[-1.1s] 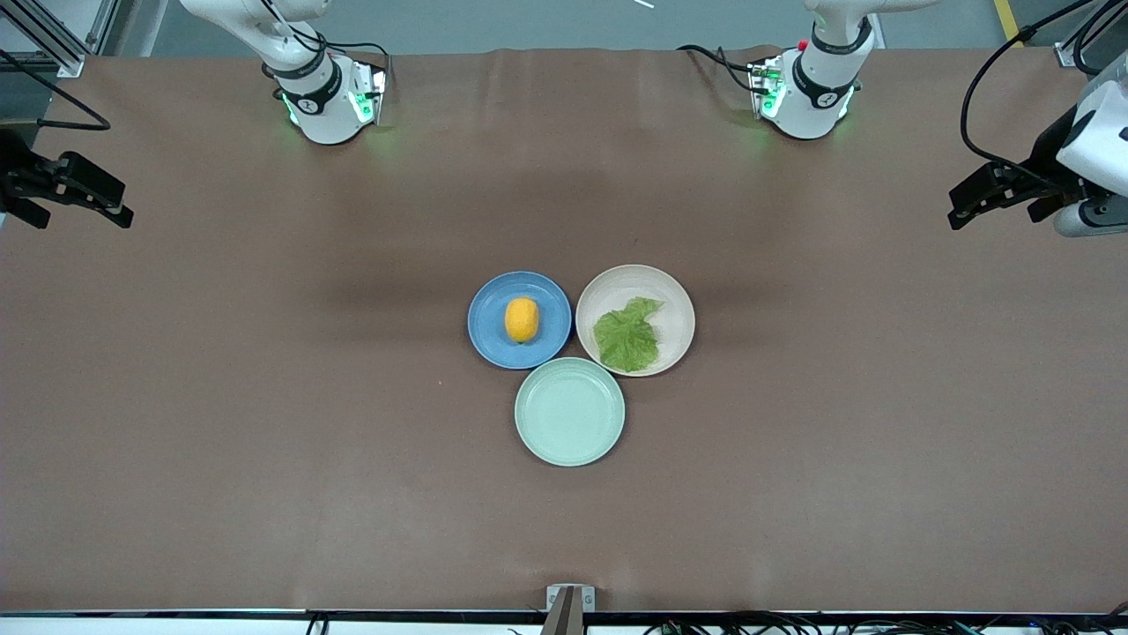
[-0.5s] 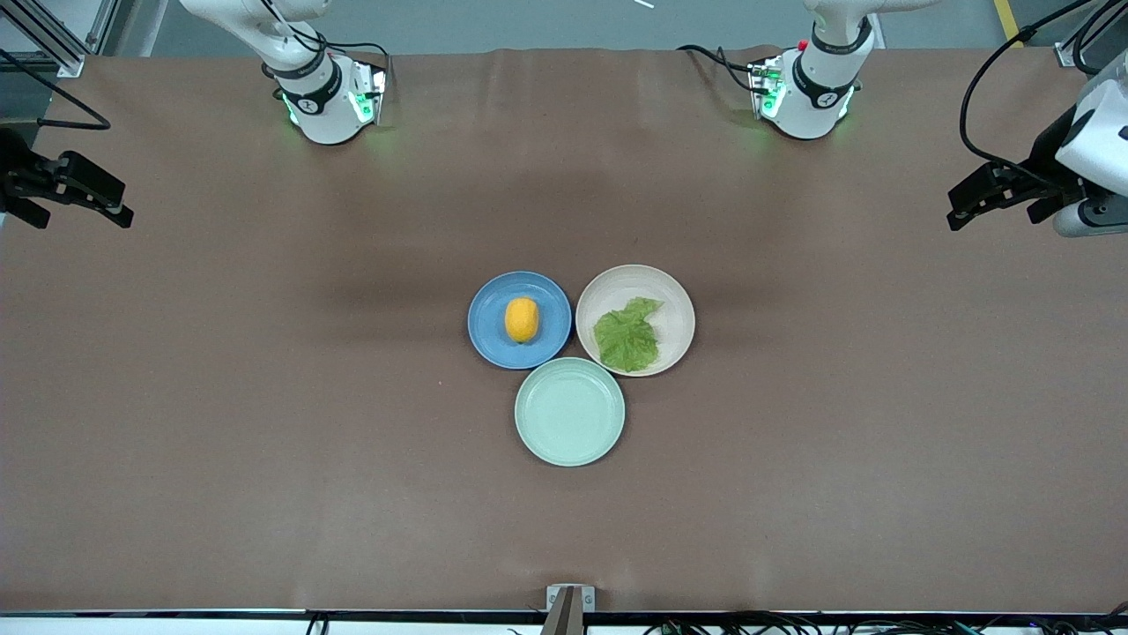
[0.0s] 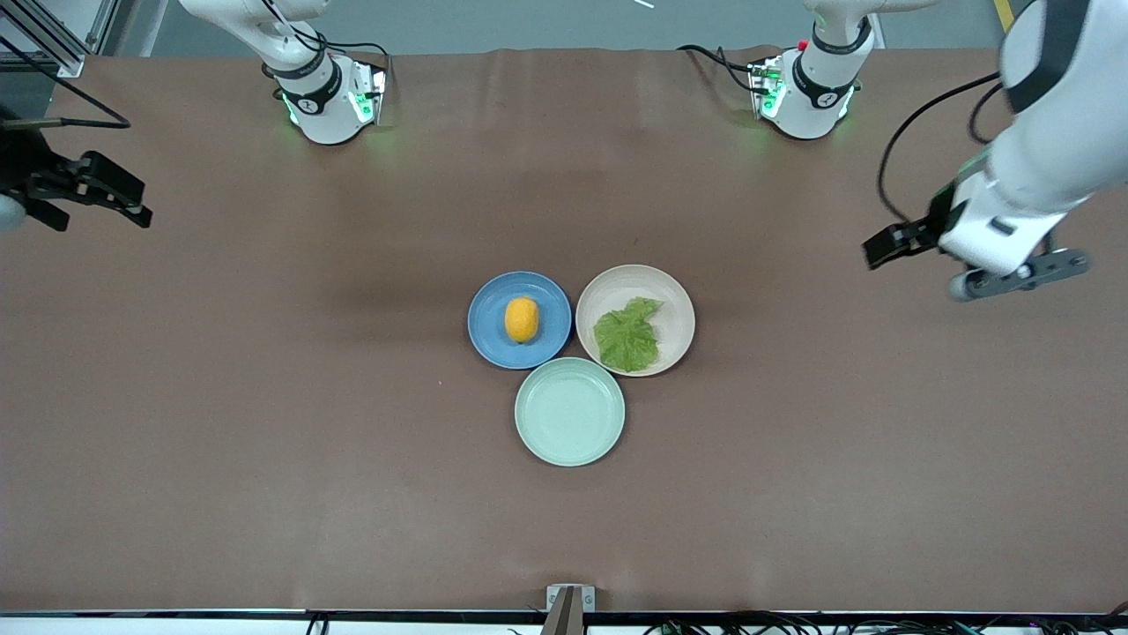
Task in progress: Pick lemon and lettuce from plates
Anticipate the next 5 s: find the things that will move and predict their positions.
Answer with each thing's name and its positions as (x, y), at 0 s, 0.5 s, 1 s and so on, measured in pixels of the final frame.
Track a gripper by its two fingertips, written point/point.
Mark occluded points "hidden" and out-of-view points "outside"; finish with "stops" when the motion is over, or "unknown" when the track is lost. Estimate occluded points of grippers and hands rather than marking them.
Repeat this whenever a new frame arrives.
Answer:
yellow lemon: (522, 319) (522, 319) (522, 319) (522, 319) (522, 319) (522, 319) (522, 319) (443, 296) (354, 296) (260, 319) (241, 331)
green lettuce leaf: (628, 335) (628, 335) (628, 335) (628, 335) (628, 336) (630, 337) (631, 339) (709, 350) (767, 359) (803, 364) (811, 368)
robot's left gripper: (871, 264)/(934, 249) (745, 314)/(787, 282) (681, 336)/(701, 296) (655, 351)/(663, 314) (637, 348)/(644, 313) (637, 340)/(641, 319) (645, 339)/(645, 336) (713, 347)/(714, 344) (822, 358)/(823, 355) (834, 367)/(836, 363) (842, 390)/(854, 363)
robot's right gripper: (71, 224)/(148, 221) (267, 253)/(336, 239) (455, 282)/(512, 274) (500, 311)/(548, 304) (495, 321)/(542, 315) (502, 321)/(546, 315) (508, 321)/(537, 318) (469, 301)/(502, 299) (279, 287)/(316, 285) (227, 318)/(259, 319) (208, 333)/(238, 333)

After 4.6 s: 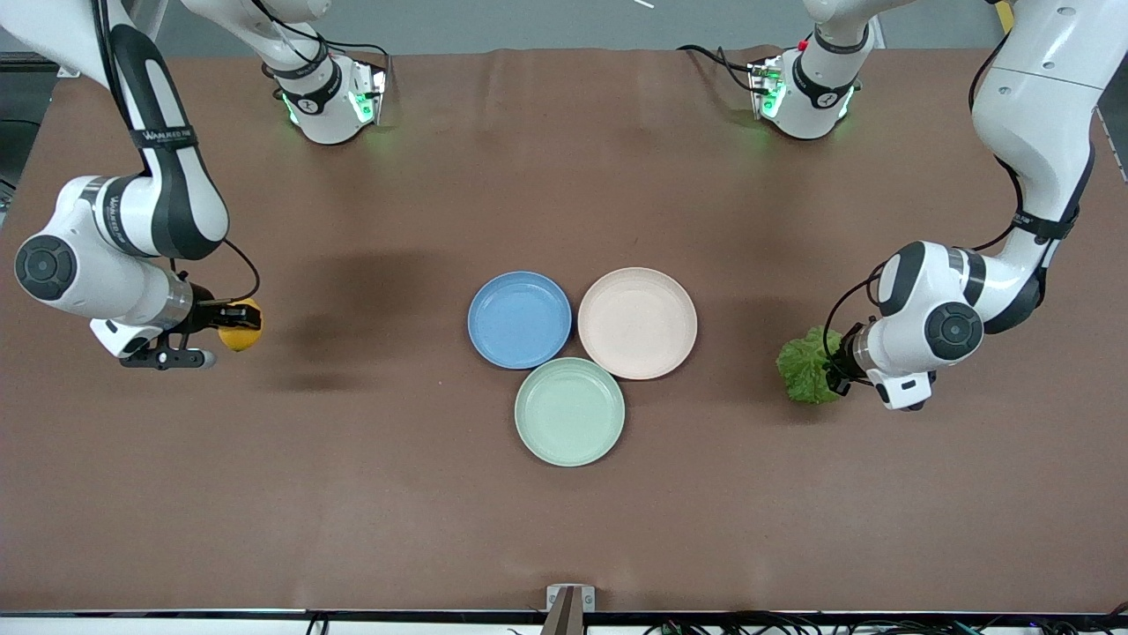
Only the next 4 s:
yellow lemon: (240, 325) (241, 333) (242, 342) stops
robot's left gripper: (829, 368)/(831, 363) (853, 394)/(872, 360) (916, 387)/(965, 357) (956, 364)/(1018, 339) (969, 316)/(1043, 301) (971, 260)/(1045, 249) (946, 222)/(1018, 213) (951, 224)/(1023, 216) (947, 232)/(1019, 223)
robot's right gripper: (224, 323)/(255, 323) (210, 335)/(240, 335) (226, 346)/(255, 346) (202, 341)/(247, 342) (116, 284)/(178, 283) (80, 263)/(152, 259) (75, 259)/(150, 255) (54, 258)/(133, 255) (50, 257)/(129, 254)

